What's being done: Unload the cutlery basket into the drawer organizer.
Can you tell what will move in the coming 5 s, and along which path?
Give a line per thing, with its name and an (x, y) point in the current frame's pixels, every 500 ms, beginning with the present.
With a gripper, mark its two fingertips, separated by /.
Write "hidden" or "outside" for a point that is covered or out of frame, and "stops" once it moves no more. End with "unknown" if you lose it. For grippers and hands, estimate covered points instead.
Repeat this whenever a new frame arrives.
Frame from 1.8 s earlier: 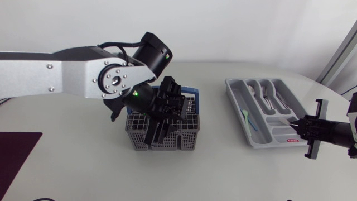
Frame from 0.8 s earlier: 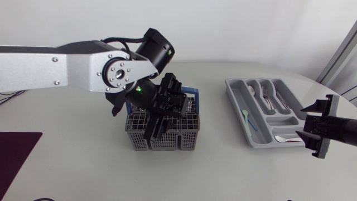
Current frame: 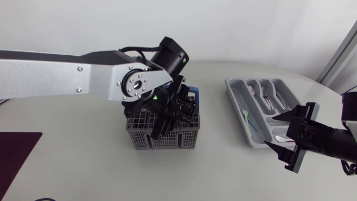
shiny round-bowled teaspoon: hidden hidden hidden hidden hidden hidden hidden (213, 117) (228, 123) (233, 124) (232, 125)
robot's left gripper: (184, 109)/(175, 131) (184, 113)/(178, 127) (185, 116)/(181, 124) (184, 117)/(183, 121) (184, 104)/(182, 108) (176, 98)/(175, 103) (185, 96)/(185, 102) (197, 106)/(199, 110) (206, 111)/(209, 114) (209, 114)/(212, 116) (211, 115)/(214, 118)
robot's right gripper: (263, 143)/(272, 119) (259, 149)/(268, 125) (252, 154)/(262, 129) (246, 158)/(256, 132) (245, 163)/(256, 136) (243, 165)/(254, 137) (243, 155)/(261, 128) (230, 146)/(249, 118) (223, 134)/(235, 117) (220, 123)/(227, 114) (220, 123)/(224, 118)

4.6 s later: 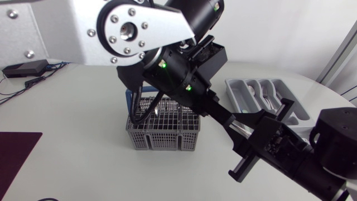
shiny round-bowled teaspoon: (233, 124) (232, 125) (230, 126) (238, 133) (256, 144) (272, 150) (280, 143) (284, 141) (288, 140) (293, 138) (293, 137)
robot's left gripper: (210, 114)/(213, 116) (212, 116)/(215, 118) (209, 115)/(217, 121) (171, 73)/(193, 87) (144, 87)/(163, 104) (141, 109)/(159, 122) (141, 113)/(160, 126) (143, 116)/(161, 129) (144, 119)/(162, 131) (144, 118)/(163, 130) (147, 117)/(166, 128)
robot's right gripper: (220, 123)/(226, 115) (221, 122)/(223, 119) (223, 123)/(223, 122) (231, 134)/(231, 134) (252, 142)/(252, 142) (263, 150)/(263, 150) (272, 143)/(272, 143) (290, 128)/(290, 128) (292, 135)/(292, 135) (291, 139)/(291, 132) (291, 136)/(293, 121)

